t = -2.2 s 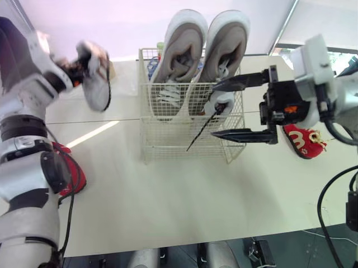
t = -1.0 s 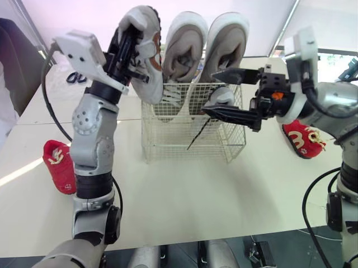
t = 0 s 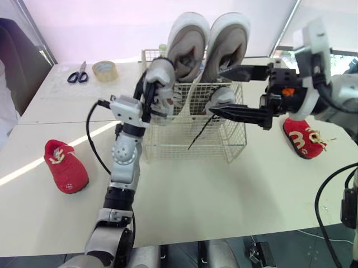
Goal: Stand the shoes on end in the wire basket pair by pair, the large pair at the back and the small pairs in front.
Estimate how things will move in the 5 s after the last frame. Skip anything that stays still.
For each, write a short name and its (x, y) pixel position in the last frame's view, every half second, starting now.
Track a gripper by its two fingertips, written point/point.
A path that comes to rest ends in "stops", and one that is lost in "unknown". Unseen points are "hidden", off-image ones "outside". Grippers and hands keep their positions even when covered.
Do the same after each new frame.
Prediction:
small white sneaker with brown logo: (160, 91) (164, 102) (165, 107) (164, 107) (162, 107) stops
small red shoe with long laces: (304, 138) (304, 138) (304, 138) (304, 138) (304, 138) (301, 137) (297, 133) (272, 120) (233, 98) (202, 87) (189, 91)
left gripper: (148, 69)/(154, 83) (145, 84)/(160, 99) (130, 89)/(156, 101) (130, 91)/(149, 106) (149, 106)/(157, 124) (156, 112)/(162, 132) (157, 111)/(163, 131) (155, 102)/(160, 120) (152, 89)/(153, 101) (151, 83)/(152, 93) (154, 86)/(159, 97)
right gripper: (218, 74)/(208, 109) (220, 76)/(210, 111) (242, 77)/(229, 107) (286, 88)/(267, 106) (317, 129)/(298, 133) (319, 143)/(301, 142) (311, 139)/(296, 140) (290, 119)/(280, 128) (255, 87)/(251, 106) (227, 68)/(229, 94) (214, 69)/(218, 96)

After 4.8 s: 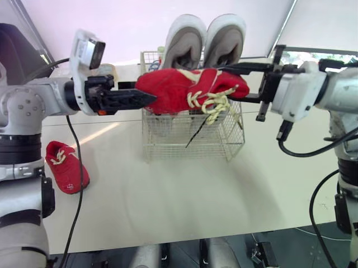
small red shoe with long laces: (191, 90) (185, 91) (189, 86) (197, 66) (200, 70) (210, 85) (220, 99) (226, 113) (220, 121) (207, 128) (193, 131)
left gripper: (152, 84)/(157, 98) (157, 88)/(163, 95) (161, 92)/(168, 96) (168, 80)/(175, 82) (168, 84)/(176, 86) (163, 91)/(171, 97) (158, 98)/(166, 108) (155, 105)/(162, 118) (158, 110)/(166, 124) (159, 113)/(168, 127) (145, 107)/(155, 121)
right gripper: (217, 68)/(220, 97) (210, 69)/(215, 96) (224, 57)/(217, 102) (230, 69)/(217, 75) (218, 57)/(207, 55) (222, 72)/(213, 76) (227, 87)/(220, 97) (227, 100)/(224, 118) (213, 106)/(221, 133) (211, 106)/(223, 139) (225, 93)/(228, 128)

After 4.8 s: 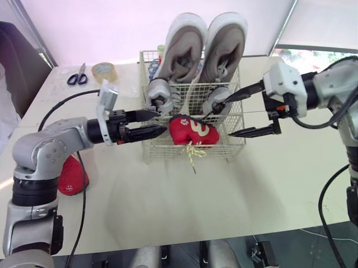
small red shoe with long laces: (193, 131) (193, 131) (193, 131) (193, 131) (193, 131) (193, 130) (193, 125) (199, 123) (208, 123) (215, 125) (217, 125)
left gripper: (159, 114)/(167, 128) (123, 96)/(136, 109) (77, 114)/(90, 116) (125, 111)/(137, 122) (138, 110)/(148, 122) (138, 111)/(149, 122) (139, 111)/(150, 122) (143, 111)/(154, 122) (146, 111)/(159, 122) stops
right gripper: (223, 102)/(228, 135) (229, 79)/(229, 119) (220, 85)/(220, 124) (196, 101)/(191, 138) (190, 106)/(186, 144) (181, 114)/(180, 140) (189, 107)/(189, 120) (206, 105)/(205, 113) (223, 109)/(222, 115) (235, 110)/(229, 121) (243, 108)/(225, 133)

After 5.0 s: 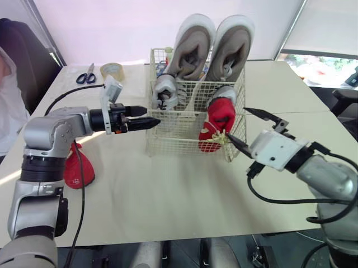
small white sneaker with brown logo: (164, 104) (158, 104) (154, 104) (154, 104) (154, 104) (154, 104) (154, 104) (157, 104) (160, 104) (159, 107) (158, 108)
small red shoe with long laces: (217, 125) (211, 125) (208, 125) (208, 125) (208, 125) (208, 125) (208, 125) (210, 125) (213, 125) stops
small red shoe with short laces: (72, 164) (66, 168) (62, 171) (62, 171) (82, 139) (109, 99) (135, 59) (148, 77) (160, 96) (164, 117) (163, 125)
left gripper: (149, 110)/(161, 121) (137, 120)/(147, 131) (86, 122)/(102, 128) (45, 145)/(53, 144) (62, 113)/(67, 113) (89, 66)/(93, 68) (116, 20)/(120, 23) (134, 42)/(135, 54) (152, 64)/(151, 84) (161, 92)/(159, 113) (148, 99)/(159, 122)
right gripper: (243, 108)/(225, 133) (233, 103)/(225, 132) (222, 106)/(225, 139) (216, 109)/(224, 143) (222, 104)/(227, 136) (229, 98)/(231, 129) (237, 92)/(235, 122) (234, 92)/(232, 122) (232, 92)/(229, 123) (232, 94)/(229, 125) (233, 97)/(229, 128)

